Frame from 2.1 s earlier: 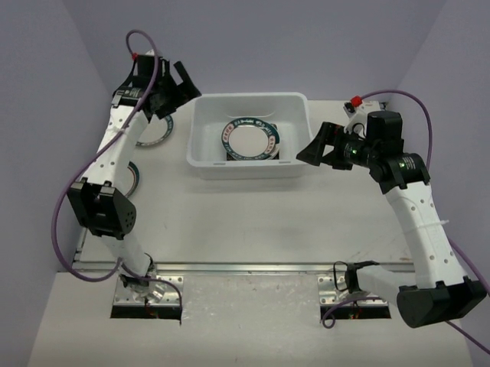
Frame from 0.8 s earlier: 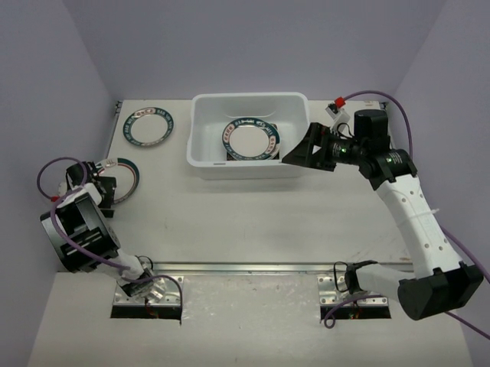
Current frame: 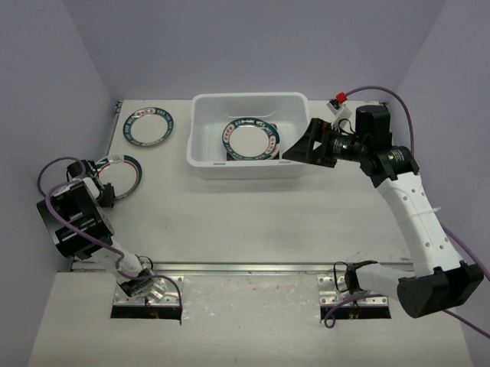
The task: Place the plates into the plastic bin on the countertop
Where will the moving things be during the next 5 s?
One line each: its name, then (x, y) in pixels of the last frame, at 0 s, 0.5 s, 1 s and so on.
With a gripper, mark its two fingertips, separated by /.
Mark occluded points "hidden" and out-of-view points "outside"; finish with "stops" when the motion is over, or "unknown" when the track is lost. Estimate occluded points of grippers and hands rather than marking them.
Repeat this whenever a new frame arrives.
plate with green and red rings: (116, 177) (110, 166) (144, 113) (230, 111) (237, 131) (245, 135) (249, 135) (252, 139) stops
robot's left gripper: (113, 202)/(113, 199) (104, 188)/(104, 188) (120, 144)/(120, 144) (213, 102)/(213, 102) (217, 130)/(217, 130) (224, 133)/(224, 133) (225, 131)/(234, 126) (223, 130)/(243, 122) (109, 124)/(125, 101) (132, 170)/(139, 147) (138, 157)/(143, 137)
robot's right gripper: (284, 156)/(301, 160) (285, 152)/(302, 156) (281, 141)/(298, 146) (288, 138)/(307, 144) (293, 142)/(312, 148) (293, 144)/(312, 149) (292, 146)/(312, 151) (292, 145)/(311, 150) (296, 147)/(316, 153) (297, 155)/(316, 160) (293, 155)/(310, 160)

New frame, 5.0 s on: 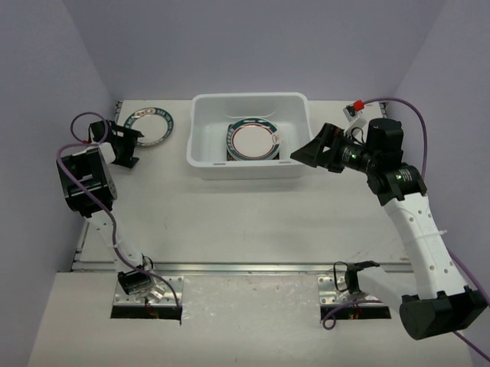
plate with lettered green rim: (149, 127) (149, 128) (151, 131) (142, 67) (269, 122) (263, 136) (261, 134) (265, 124) (258, 137) (254, 138) (254, 138)
robot's left gripper: (138, 157)/(143, 137) (142, 147)/(144, 137) (143, 147)/(143, 147) (127, 92)/(127, 92) (235, 121)/(235, 121) (235, 142)/(235, 142) (225, 137)/(239, 126) (167, 134)/(189, 118) (173, 159)/(195, 148) (175, 161)/(198, 150) (140, 126)/(170, 118)
robot's right gripper: (293, 155)/(310, 159) (296, 145)/(316, 148) (302, 141)/(324, 144) (288, 137)/(305, 140) (279, 124)/(292, 130) (293, 135)/(295, 136) (291, 131)/(291, 131) (292, 123)/(292, 123) (283, 127)/(283, 127) (272, 116)/(292, 123) (300, 113)/(327, 116)

